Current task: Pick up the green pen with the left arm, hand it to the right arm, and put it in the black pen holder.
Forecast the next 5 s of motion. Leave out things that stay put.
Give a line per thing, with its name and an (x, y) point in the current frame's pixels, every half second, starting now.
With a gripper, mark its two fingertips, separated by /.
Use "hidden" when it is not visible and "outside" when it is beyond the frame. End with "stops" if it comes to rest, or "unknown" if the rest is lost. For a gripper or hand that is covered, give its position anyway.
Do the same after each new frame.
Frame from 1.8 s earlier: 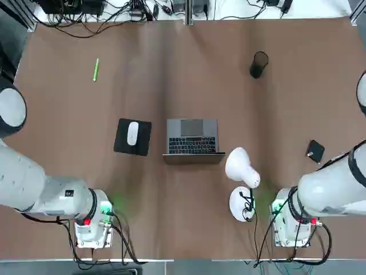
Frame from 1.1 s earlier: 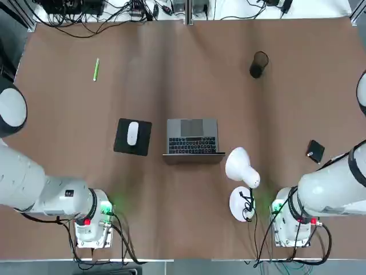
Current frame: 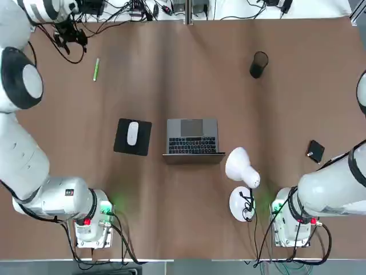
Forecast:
green pen: (96, 69) (96, 69) (96, 69) (96, 69) (96, 67) (95, 52) (104, 26) (124, 15) (151, 21) (176, 25) (192, 22)
left gripper: (69, 53)/(86, 52) (80, 69)/(95, 66) (84, 73)/(98, 71) (89, 77)/(99, 76) (92, 75)/(97, 75) (92, 59)/(95, 59) (101, 33)/(104, 32) (120, 21)/(123, 20) (145, 29)/(148, 27) (169, 34)/(172, 31) (182, 33)/(185, 30)

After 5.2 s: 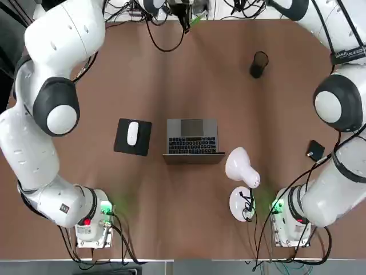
green pen: (196, 21) (203, 23) (205, 21) (206, 18) (208, 16) (209, 16) (209, 15) (211, 13) (222, 9) (246, 9) (259, 15)
left gripper: (186, 32)/(189, 29) (194, 35)/(197, 32) (196, 32)/(200, 29) (198, 30)/(202, 26) (200, 30)/(204, 26) (202, 32)/(205, 28) (202, 30)/(206, 26) (202, 29)/(207, 25) (199, 27)/(203, 23) (172, 26)/(177, 22) (140, 22)/(149, 19)
right gripper: (232, 14)/(230, 2) (222, 18)/(221, 5) (219, 18)/(218, 5) (216, 19)/(214, 5) (216, 18)/(214, 5) (214, 16)/(214, 6) (214, 13)/(214, 7) (216, 11)/(215, 6) (223, 5)/(221, 2) outside outside

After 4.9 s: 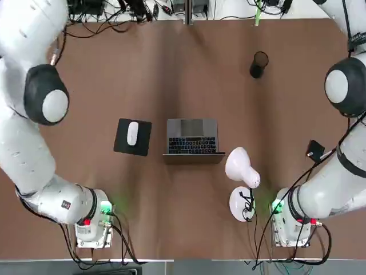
green pen: (259, 13) (261, 25) (263, 38) (264, 45) (263, 52) (259, 61) stops
right gripper: outside outside (262, 36)/(265, 34) (262, 37)/(265, 36) (261, 44)/(265, 43) (258, 47)/(267, 43) outside outside outside outside outside

